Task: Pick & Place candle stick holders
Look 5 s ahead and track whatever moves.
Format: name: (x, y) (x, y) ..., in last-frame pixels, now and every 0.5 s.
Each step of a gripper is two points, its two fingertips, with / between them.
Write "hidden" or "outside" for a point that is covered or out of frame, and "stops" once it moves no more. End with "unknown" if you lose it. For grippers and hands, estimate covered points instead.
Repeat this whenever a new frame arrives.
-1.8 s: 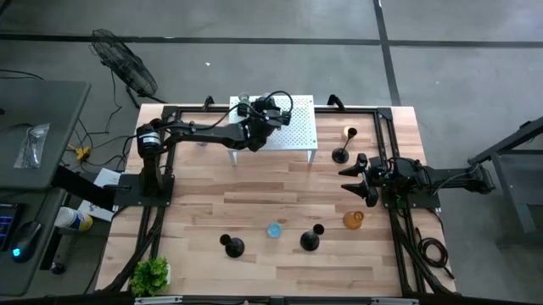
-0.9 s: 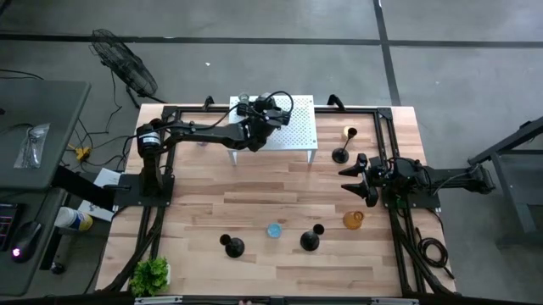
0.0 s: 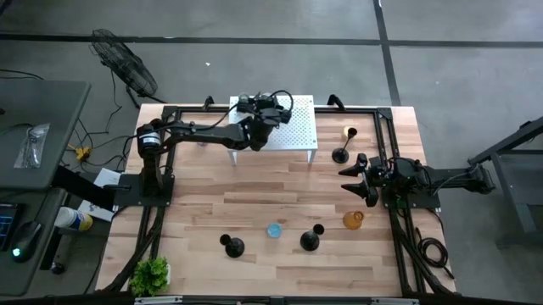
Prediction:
robot's left gripper: (260, 91)/(274, 94) (261, 88)/(276, 92) (267, 79)/(281, 85) (294, 78)/(306, 91) (298, 107)/(303, 124) (291, 127)/(292, 144) (263, 138)/(264, 155) (233, 149)/(233, 166) (215, 159)/(215, 174) stops

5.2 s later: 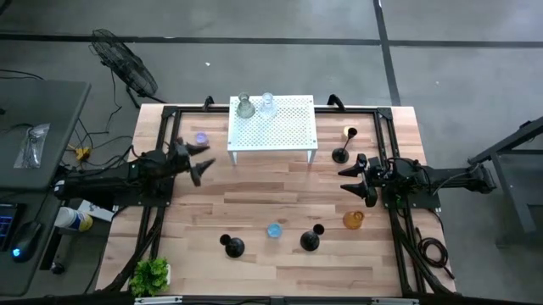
robot's left gripper: (209, 147)/(215, 158) (197, 135)/(206, 140) (193, 131)/(202, 132) (195, 134)/(204, 135) (187, 133)/(197, 134) (186, 134)/(196, 135) (186, 134)/(195, 135) (186, 134)/(195, 135) (186, 135)/(196, 136) (189, 136)/(192, 136) (191, 137)/(191, 137)

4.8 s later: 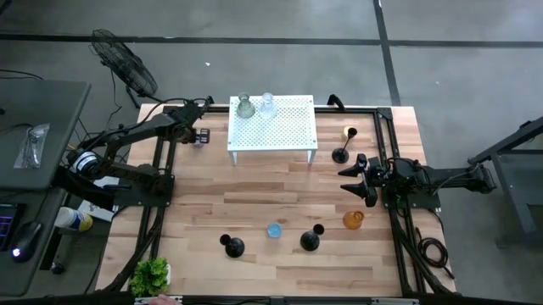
purple glass candle holder: (199, 140) (196, 135) (194, 131) (197, 127) (209, 126) (230, 125) (242, 127) stops
robot's left gripper: (191, 137)/(191, 137) (191, 137)/(191, 137) (189, 132)/(189, 132) (187, 119)/(187, 119) (204, 120)/(204, 120) (225, 119)/(225, 119) (234, 120)/(234, 120) stops

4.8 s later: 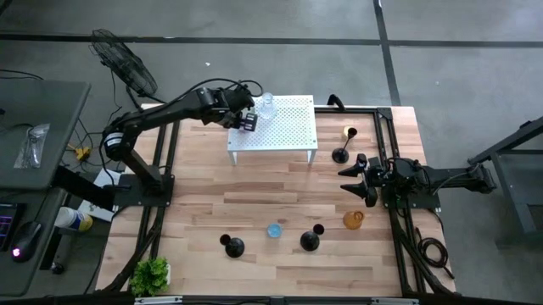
robot's left gripper: (236, 119)/(236, 119) (236, 119)/(236, 119) (236, 118)/(237, 118) (239, 118)/(239, 118) (236, 117)/(241, 118) (236, 109)/(243, 112) (247, 111)/(253, 117) (243, 139)/(244, 146) (223, 153)/(223, 160) (222, 162)/(221, 169) (222, 169)/(220, 176)

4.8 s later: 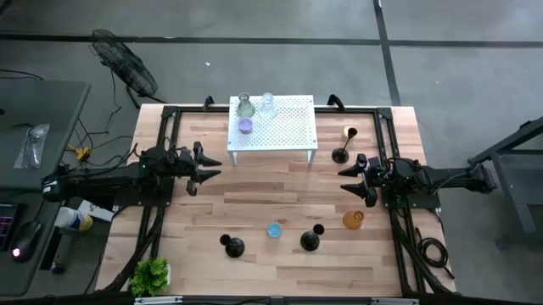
robot's right gripper: (340, 186)/(337, 174) (340, 186)/(337, 174) (340, 186)/(337, 174) (340, 186)/(337, 174) (340, 186)/(337, 174) (340, 186)/(337, 174) (340, 184)/(337, 173) (345, 189)/(339, 182) (346, 183)/(342, 174) (348, 185)/(348, 177) (355, 215)/(352, 203)

